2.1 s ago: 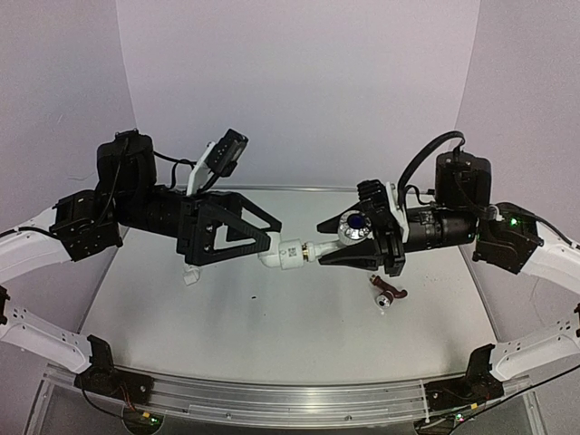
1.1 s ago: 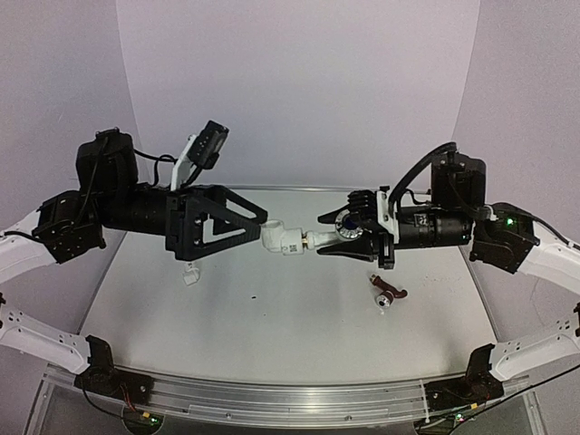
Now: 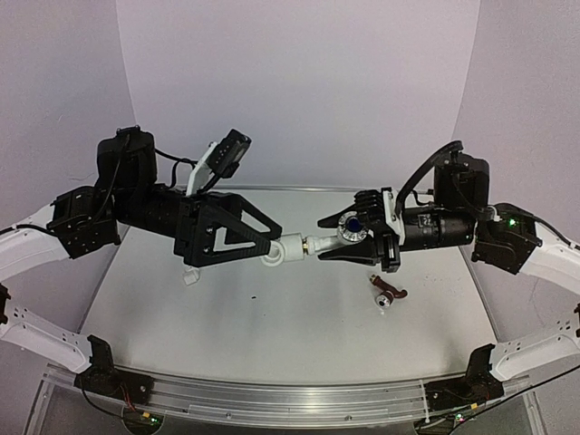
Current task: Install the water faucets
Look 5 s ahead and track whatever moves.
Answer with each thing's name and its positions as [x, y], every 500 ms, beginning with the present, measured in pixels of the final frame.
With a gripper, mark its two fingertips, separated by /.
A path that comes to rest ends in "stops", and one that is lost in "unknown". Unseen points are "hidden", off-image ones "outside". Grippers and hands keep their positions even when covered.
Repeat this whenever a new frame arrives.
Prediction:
white faucet with chrome knob: [343, 236] [340, 224] [340, 215] [339, 213] [341, 203] [343, 199] [344, 205] [344, 216] [342, 228] [338, 236] [330, 234]
white elbow pipe fitting: [281, 249] [280, 238] [279, 228] [278, 225] [275, 214] [273, 208] [274, 211] [275, 219] [276, 238] [276, 250] [274, 244]
left gripper: [270, 247]/[282, 232] [271, 251]/[283, 235] [275, 252]/[283, 235] [275, 254]/[283, 237] [277, 253]/[279, 236] [275, 252]/[276, 234] [272, 249]/[276, 233] [275, 247]/[274, 230] [277, 245]/[272, 225] [271, 246]/[281, 229] [265, 256]/[283, 238]
right gripper: [317, 256]/[317, 224] [314, 245]/[315, 213] [313, 236]/[316, 205] [312, 234]/[315, 203] [312, 226]/[315, 194] [313, 224]/[315, 192] [314, 231]/[315, 199] [314, 243]/[314, 210] [314, 254]/[313, 221] [312, 259]/[311, 227] [306, 254]/[308, 224]

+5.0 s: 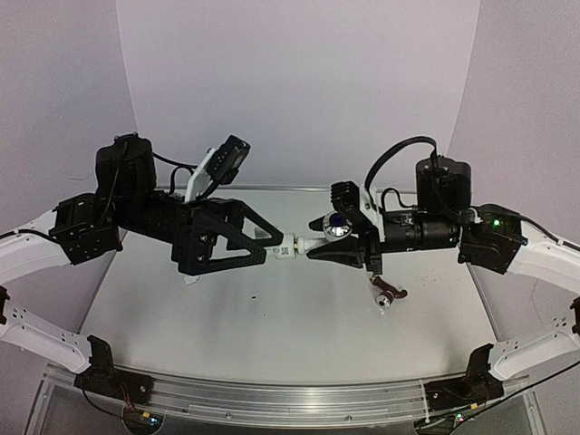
white faucet with chrome knob: [330, 234] [337, 227] [340, 229] [344, 232] [342, 232] [340, 233] [338, 234] [337, 230] [335, 223] [334, 218] [342, 216]
white elbow pipe fitting: [274, 245] [279, 232] [280, 236] [282, 241] [280, 245] [280, 246] [280, 247] [280, 243] [279, 233] [279, 225] [281, 221]
left gripper: [266, 256]/[284, 238] [249, 236]/[265, 218] [260, 236]/[271, 219] [273, 238]/[280, 221] [270, 242]/[280, 225] [273, 246]/[281, 228] [276, 250]/[282, 232] [277, 253]/[281, 234] [277, 255]/[279, 236] [277, 254]/[276, 234] [275, 258]/[270, 244]
right gripper: [306, 255]/[308, 225] [311, 245]/[314, 214] [314, 249]/[316, 217] [316, 253]/[317, 220] [315, 252]/[316, 220] [314, 253]/[315, 221] [313, 253]/[314, 222] [312, 251]/[313, 220] [310, 245]/[312, 214] [309, 243]/[311, 212] [314, 239]/[316, 207]

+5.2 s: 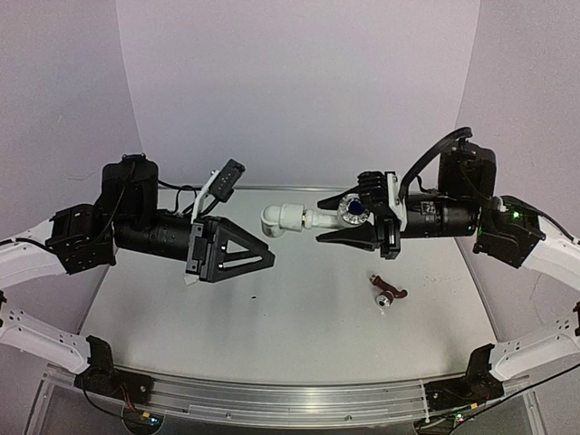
white faucet with chrome knob: [344, 215] [344, 221] [344, 225] [344, 227] [344, 232] [341, 234] [339, 226] [337, 221] [335, 212] [335, 201] [337, 193]
white elbow pipe fitting: [281, 219] [280, 232] [278, 240] [275, 245] [274, 248] [269, 248] [263, 242] [261, 239] [264, 225] [268, 210] [272, 200]
left gripper: [275, 259]/[268, 247] [287, 255]/[276, 242] [296, 250]/[284, 238] [301, 245]/[289, 236] [299, 248]/[287, 238] [293, 249]/[284, 237] [287, 244]/[280, 230] [285, 242]/[279, 226] [275, 242]/[277, 231] [266, 252]/[277, 245] [262, 267]/[279, 260]
right gripper: [315, 238]/[317, 205] [315, 243]/[316, 209] [315, 248]/[315, 212] [314, 251]/[314, 216] [314, 255]/[315, 206] [318, 263]/[318, 204] [322, 261]/[320, 220] [319, 247]/[318, 223] [318, 236]/[319, 212] [319, 223]/[322, 201] [321, 214]/[325, 194]

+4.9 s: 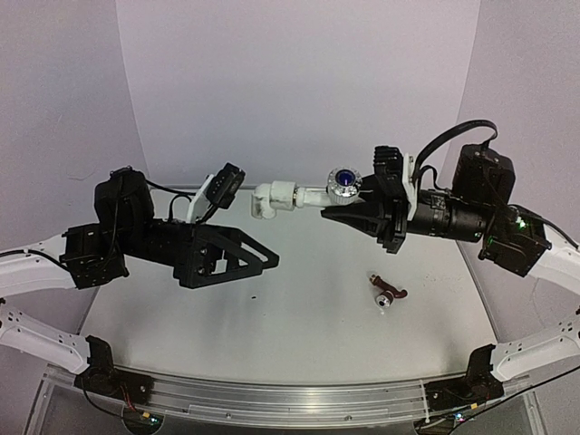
white faucet with chrome knob: [337, 191] [334, 203] [337, 205] [337, 217] [336, 221] [338, 229] [343, 261] [344, 263] [345, 254] [345, 257] [341, 260]
white elbow pipe fitting: [272, 198] [273, 210] [274, 214] [272, 230] [272, 233] [278, 231] [285, 251] [284, 256] [282, 254] [281, 260] [279, 265]
left gripper: [263, 267]/[279, 260] [261, 265]/[279, 257] [264, 258]/[279, 250] [267, 236]/[272, 236] [270, 230]/[269, 230] [281, 241]/[278, 244] [291, 245]/[290, 256] [289, 244]/[287, 251] [283, 245]/[285, 246] [278, 245]/[286, 243] [274, 244]/[284, 241]
right gripper: [321, 213]/[325, 193] [320, 223]/[325, 203] [322, 227]/[326, 207] [323, 240]/[324, 217] [322, 244]/[324, 220] [326, 234]/[328, 230] [332, 239]/[333, 260] [331, 244]/[332, 266] [331, 240]/[331, 265] [331, 245]/[331, 271] [330, 250]/[331, 275]

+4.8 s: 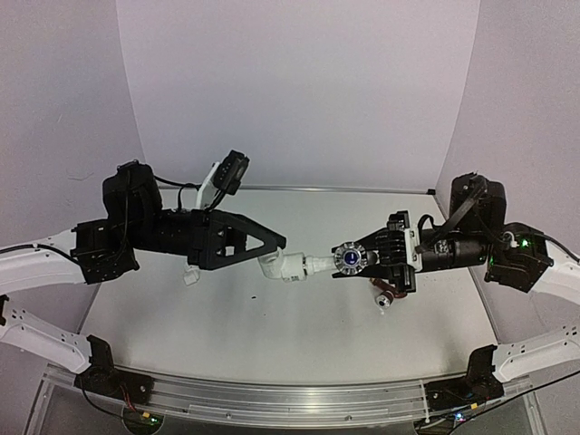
white faucet with chrome knob: [343, 259] [339, 262] [345, 270] [341, 267] [337, 248] [333, 230] [333, 218] [333, 206] [333, 202] [334, 198] [352, 189]
white elbow pipe fitting: [280, 265] [279, 267] [285, 273] [282, 273] [283, 256] [284, 242] [282, 234] [281, 226] [282, 223] [283, 220] [283, 214]
left gripper: [276, 246]/[286, 242] [270, 242]/[281, 240] [269, 239]/[275, 235] [277, 253]/[283, 248] [276, 259]/[284, 253] [275, 262]/[285, 254] [272, 256]/[282, 248] [270, 250]/[279, 241] [271, 248]/[281, 238] [264, 240]/[271, 232] [262, 246]/[261, 237]
right gripper: [332, 249]/[332, 275] [328, 251]/[330, 276] [333, 256]/[336, 279] [330, 254]/[334, 276] [327, 253]/[331, 250] [324, 249]/[329, 228] [321, 238]/[325, 217] [318, 228]/[322, 207] [318, 224]/[323, 203] [319, 219]/[324, 199] [335, 214]/[337, 190]

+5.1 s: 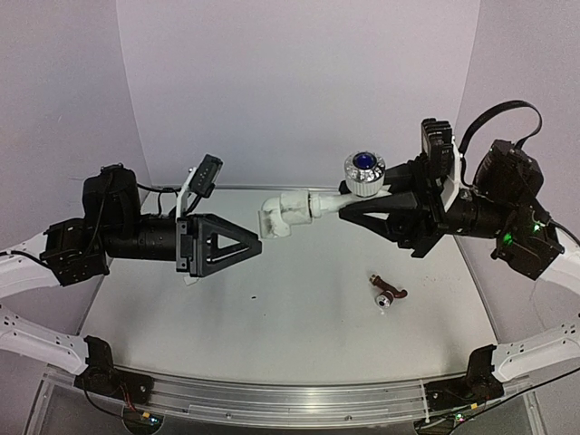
white faucet with chrome knob: [357, 187] [354, 195] [343, 212] [340, 206] [332, 212] [323, 220] [322, 218] [326, 213] [320, 237] [321, 243] [321, 243]
white elbow pipe fitting: [284, 213] [283, 225] [278, 242] [277, 237] [272, 242] [265, 249] [269, 247] [277, 241] [282, 262] [282, 269] [282, 269]
left gripper: [262, 247]/[258, 238] [267, 261]/[280, 250] [274, 254]/[276, 237] [283, 254]/[278, 237] [281, 260]/[272, 241] [275, 269]/[260, 245] [279, 267]/[261, 236] [288, 260]/[266, 220] [296, 274]/[281, 233] [306, 279]/[295, 245] [307, 277]/[300, 251]
right gripper: [339, 213]/[340, 188] [336, 223]/[336, 197] [328, 239]/[327, 215] [324, 233]/[326, 211] [318, 238]/[319, 218] [309, 245]/[310, 227] [308, 240]/[311, 225] [311, 229]/[316, 219] [306, 249]/[312, 242] [306, 255]/[312, 247] [306, 255]/[312, 247]

